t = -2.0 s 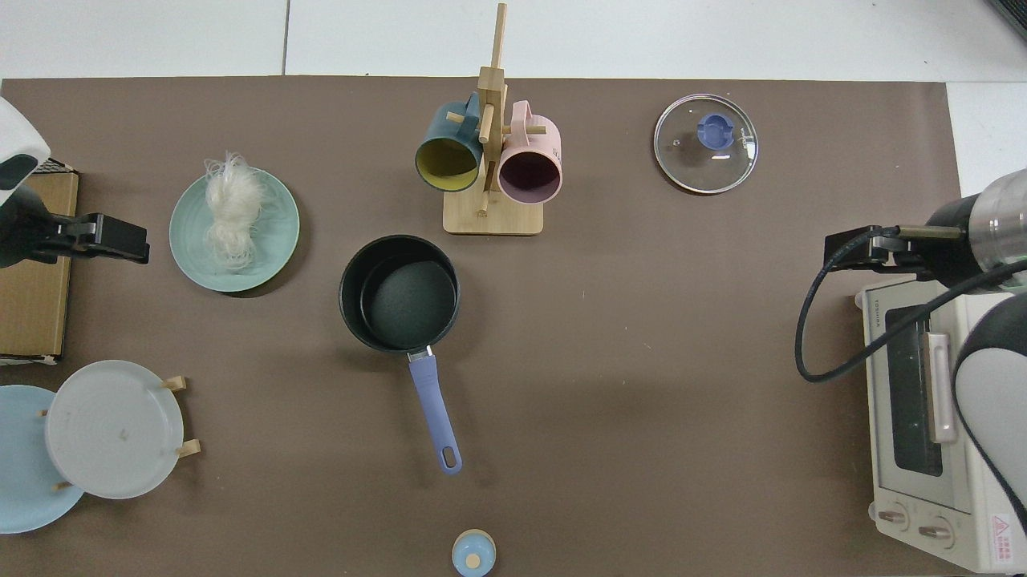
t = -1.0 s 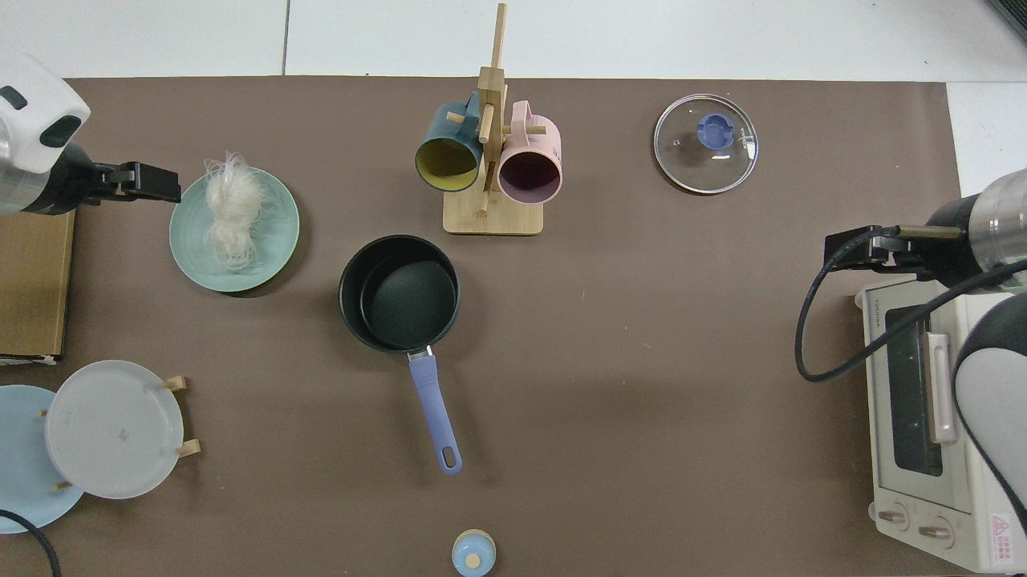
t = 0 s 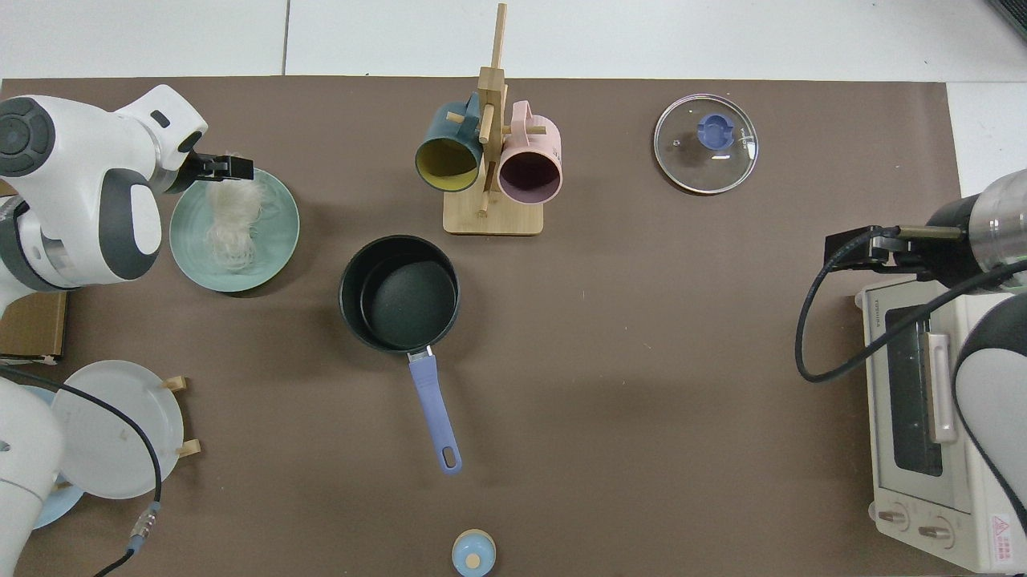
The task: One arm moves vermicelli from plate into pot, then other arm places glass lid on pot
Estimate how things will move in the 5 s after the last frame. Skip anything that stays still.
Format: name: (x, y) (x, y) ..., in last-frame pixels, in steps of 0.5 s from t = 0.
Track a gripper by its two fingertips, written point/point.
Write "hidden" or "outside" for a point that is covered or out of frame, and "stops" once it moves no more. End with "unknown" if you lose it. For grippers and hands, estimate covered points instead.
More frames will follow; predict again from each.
white vermicelli bundle: (233, 213) (233, 213) (233, 213) (233, 213) (214, 209) (170, 199) (148, 234) (288, 258) (381, 284) (399, 293) (402, 296)
robot's left gripper: (245, 172)/(186, 172) (259, 199)/(202, 200) (269, 213)/(214, 216) (270, 217)/(226, 221) (243, 210)/(221, 212) (196, 213)/(170, 214) (202, 255)/(176, 255) (320, 260)/(295, 262) (397, 277)/(372, 281) (417, 294)/(396, 298) (415, 298)/(393, 302)
robot's right gripper: (921, 273)/(834, 264) (921, 273)/(834, 264) (921, 273)/(834, 264) (921, 273)/(834, 264) (921, 273)/(834, 264) (921, 273)/(834, 264) (921, 281)/(834, 271) (956, 257)/(866, 246) (860, 165)/(787, 159) (792, 149)/(731, 145) (760, 145)/(706, 143)

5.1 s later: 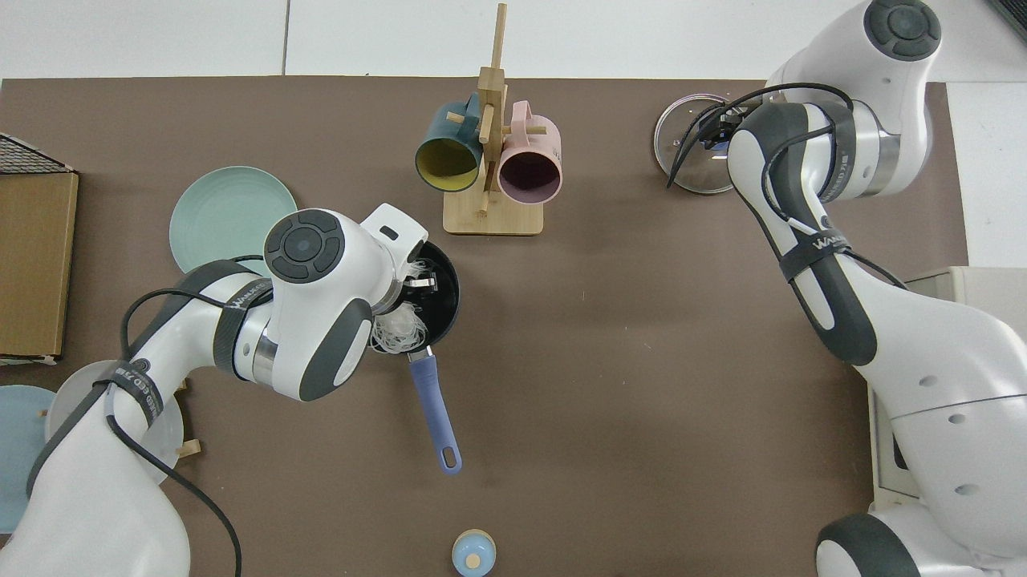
glass lid with blue knob: (706, 144) (706, 144) (706, 144) (708, 143) (714, 134) (730, 128) (740, 139) (728, 176) (651, 281) (566, 292) hidden
robot's left gripper: (419, 296)/(388, 302) (413, 277)/(353, 291) (318, 242)/(246, 256) (190, 244)/(112, 256) (163, 259)/(77, 269) (153, 267)/(67, 270) (153, 269)/(68, 271) stops
robot's right gripper: (756, 146)/(703, 144) (745, 146)/(693, 146) (745, 135)/(692, 137) (747, 128)/(699, 129) (739, 125)/(704, 126) (773, 104)/(733, 105) (763, 121)/(719, 119) (789, 187)/(736, 186) (673, 261)/(621, 260) (498, 284)/(448, 283) (422, 280)/(378, 285)

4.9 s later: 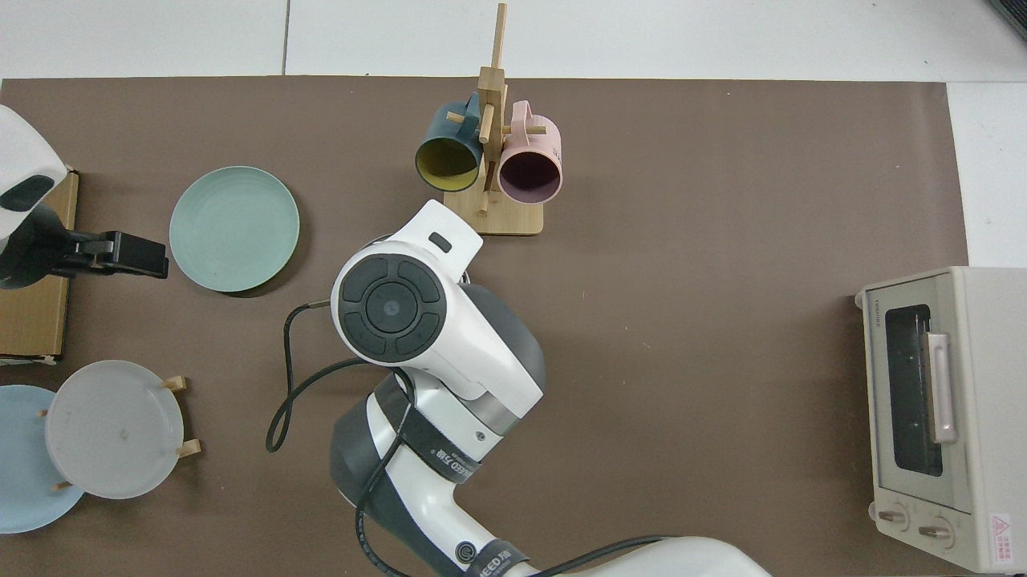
robot's right gripper: (424, 279)/(380, 284) (415, 273)/(374, 282) (420, 272)/(380, 284) (417, 280)/(377, 293) (417, 280)/(378, 293) (417, 279)/(378, 293) (416, 274)/(377, 288) (414, 273)/(376, 286) (437, 261)/(374, 281) (602, 239)/(521, 246) (766, 278)/(680, 271)

